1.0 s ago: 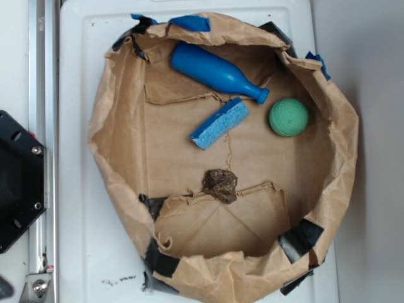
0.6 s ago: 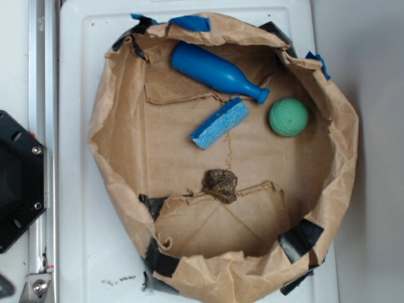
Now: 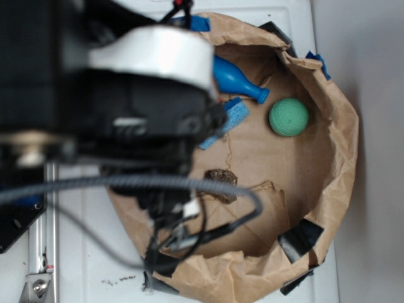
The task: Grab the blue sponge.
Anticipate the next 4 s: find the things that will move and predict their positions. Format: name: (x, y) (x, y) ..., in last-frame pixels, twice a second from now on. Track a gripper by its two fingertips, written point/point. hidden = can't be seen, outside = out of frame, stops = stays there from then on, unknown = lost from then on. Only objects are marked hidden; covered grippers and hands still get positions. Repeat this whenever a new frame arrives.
blue sponge: (220, 123) (220, 123) hidden hidden (220, 123) (220, 124) (222, 128) (213, 134) (211, 120)
robot's right gripper: (149, 110)/(170, 197) (163, 106)/(191, 188) (203, 107)/(230, 174) (187, 110)/(219, 164) (202, 116)/(236, 162) (218, 114)/(251, 157) (225, 121)/(246, 150) (220, 133)/(232, 159) (228, 120)/(227, 157)

